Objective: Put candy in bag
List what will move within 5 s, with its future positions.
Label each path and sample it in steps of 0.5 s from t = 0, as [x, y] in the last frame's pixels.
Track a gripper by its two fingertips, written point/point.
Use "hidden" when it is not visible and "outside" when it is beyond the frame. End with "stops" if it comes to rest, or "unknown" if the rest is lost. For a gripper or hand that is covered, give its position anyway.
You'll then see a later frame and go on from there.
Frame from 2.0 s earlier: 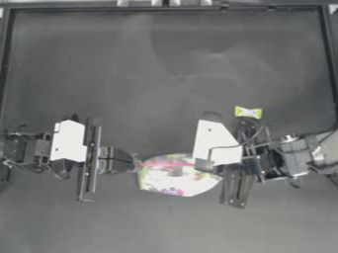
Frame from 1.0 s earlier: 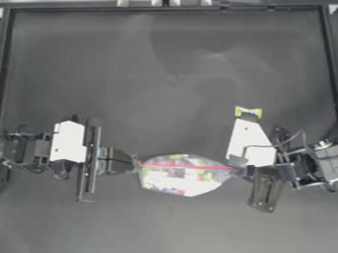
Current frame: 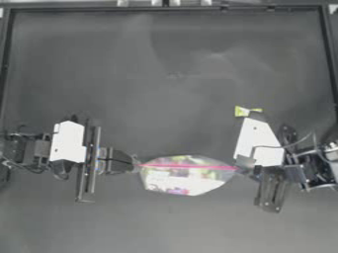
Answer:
clear zip bag with pink seal: [185, 174] [183, 171] [180, 160] [177, 148] [173, 143] [172, 144] [171, 147] [171, 148] stops
left gripper: [140, 163]/[140, 166] [138, 160]/[137, 163] [136, 149]/[136, 152] [135, 138]/[135, 141] [135, 132]/[135, 135] [137, 133]/[137, 136] [140, 135]/[140, 138] [143, 136]/[143, 139] [145, 137]/[145, 141] stops
right gripper: [237, 167]/[237, 171] [233, 160]/[232, 163] [227, 149]/[227, 152] [222, 137]/[221, 141] [217, 137]/[217, 140] [212, 138]/[211, 141] [208, 142]/[207, 145] [205, 143]/[204, 146] [203, 144]/[203, 147] [202, 144]/[201, 148] [204, 135]/[200, 158]

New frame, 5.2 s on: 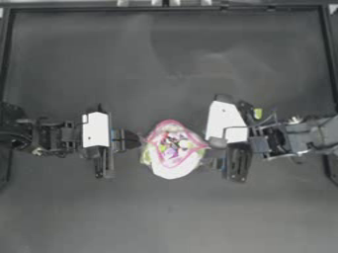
right gripper: [205, 132]/[200, 162] [216, 121]/[211, 154] [226, 110]/[221, 146] [237, 97]/[232, 132] [249, 78]/[244, 111] [253, 80]/[248, 113] [250, 83]/[245, 115] [248, 87]/[242, 116] [244, 91]/[239, 118] [240, 96]/[235, 121] [240, 99]/[236, 119]

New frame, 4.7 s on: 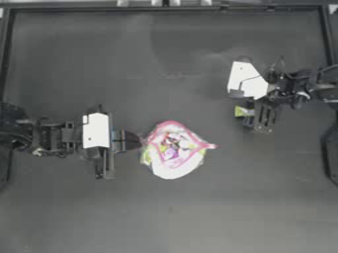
green wrapped candy: [248, 112] [247, 109] [246, 106] [239, 104] [213, 120] [186, 134] [176, 142] [172, 146] stops
right gripper: [239, 98]/[234, 122] [240, 99]/[237, 116] [242, 101]/[240, 110] [236, 101]/[236, 107] [211, 117]/[211, 123] [183, 131]/[184, 137] [174, 138]/[175, 144] [171, 142]/[172, 148] [169, 134]/[171, 155] [172, 130]/[173, 152] [183, 124]/[182, 148]

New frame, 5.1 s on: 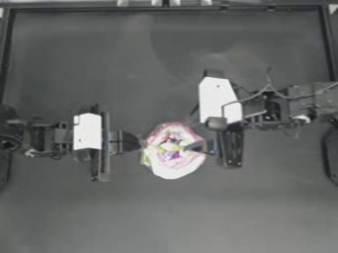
left gripper: [146, 142]/[146, 145] [138, 139]/[138, 142] [134, 138]/[134, 142] [134, 135]/[135, 148] [134, 128]/[135, 161] [127, 126]/[127, 161] [117, 124]/[117, 159] [105, 122]/[105, 158] [95, 120]/[94, 156] [86, 117]/[85, 155] [79, 115]/[78, 153]
right gripper: [185, 123]/[184, 148] [194, 124]/[195, 147] [200, 123]/[202, 146] [201, 123]/[204, 145] [202, 122]/[205, 144] [207, 120]/[210, 144] [217, 118]/[219, 144] [226, 117]/[226, 143] [230, 116]/[231, 141] [234, 114]/[235, 139] [247, 110]/[248, 135]

